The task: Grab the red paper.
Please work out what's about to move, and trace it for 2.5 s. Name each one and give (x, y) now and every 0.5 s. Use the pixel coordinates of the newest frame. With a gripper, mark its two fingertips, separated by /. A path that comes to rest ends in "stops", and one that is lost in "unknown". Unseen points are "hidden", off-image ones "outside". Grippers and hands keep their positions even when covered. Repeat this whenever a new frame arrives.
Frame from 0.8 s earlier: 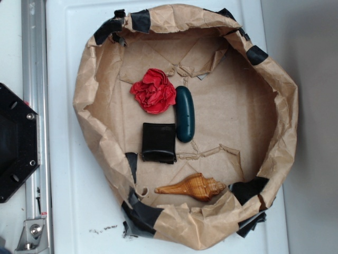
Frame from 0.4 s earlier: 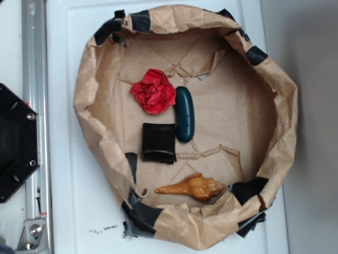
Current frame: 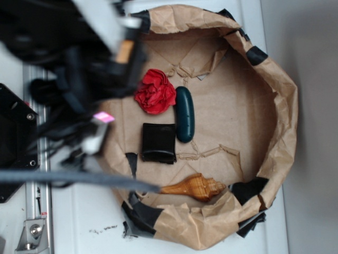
black robot gripper: (98, 82)/(79, 122) (126, 80)/(108, 117) (154, 79)/(138, 112) (170, 84)/(154, 116) (177, 92)/(161, 126) (185, 101)/(169, 137)

